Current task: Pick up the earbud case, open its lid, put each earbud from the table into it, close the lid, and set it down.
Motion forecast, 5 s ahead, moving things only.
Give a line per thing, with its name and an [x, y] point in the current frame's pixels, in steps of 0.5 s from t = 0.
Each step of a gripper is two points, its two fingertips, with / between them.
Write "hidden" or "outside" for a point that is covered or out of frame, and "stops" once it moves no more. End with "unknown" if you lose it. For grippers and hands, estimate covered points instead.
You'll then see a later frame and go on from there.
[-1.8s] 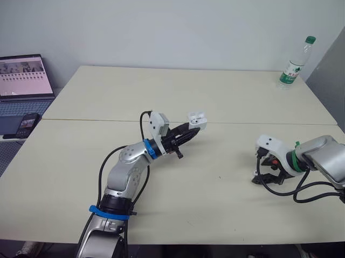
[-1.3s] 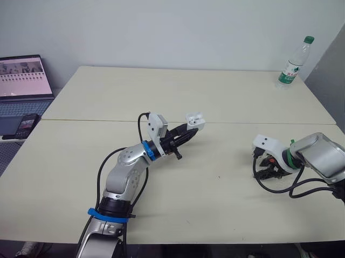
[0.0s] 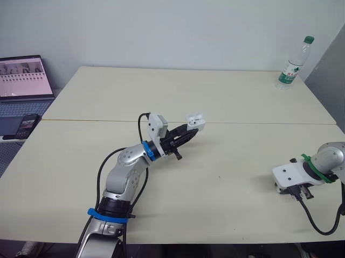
white earbud: [278, 188] [279, 189] [288, 193] [308, 200] [321, 204] [323, 205] [324, 207] hidden hidden hidden hidden
left gripper: [198, 130]/[191, 125] [199, 130]/[191, 125] [199, 130]/[191, 125] [199, 130]/[192, 125] [200, 130]/[192, 125] [200, 132]/[192, 127] [200, 134]/[193, 129] [202, 135]/[195, 129] [202, 134]/[195, 128] [203, 131]/[196, 126] [205, 129]/[198, 124]
right gripper: [280, 192]/[276, 183] [281, 195]/[279, 182] [281, 195]/[280, 182] [278, 191]/[278, 182] [278, 188]/[277, 180] [292, 192]/[296, 183] [314, 202]/[324, 194] [315, 204]/[324, 200] [314, 202]/[319, 199] [292, 179]/[297, 174] [271, 155]/[275, 150]

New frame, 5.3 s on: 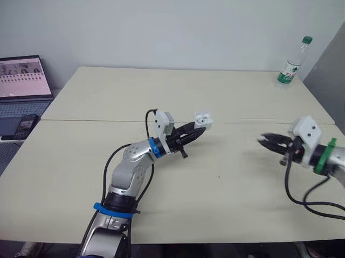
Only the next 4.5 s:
white earbud case: [203, 120] [206, 117] [208, 116] [208, 115] [209, 121] [209, 132] [209, 138] [208, 146] [207, 154] [204, 151]
white earbud: [261, 138] [232, 117] [215, 107] [214, 112] [213, 120] [213, 127] hidden hidden hidden hidden
left gripper: [206, 127]/[199, 123] [209, 125]/[202, 120] [212, 123]/[204, 118] [212, 123]/[204, 118] [211, 129]/[204, 123] [210, 139]/[203, 133] [209, 144]/[203, 138] [209, 150]/[203, 145] [209, 156]/[204, 152] [204, 155]/[193, 149]
right gripper: [258, 141]/[261, 135] [229, 119]/[233, 113] [211, 107]/[216, 102] [209, 113]/[219, 103] [215, 113]/[229, 100] [225, 112]/[232, 107] [215, 128]/[217, 124] [224, 136]/[225, 133] [238, 141]/[240, 140] [246, 158]/[248, 156]

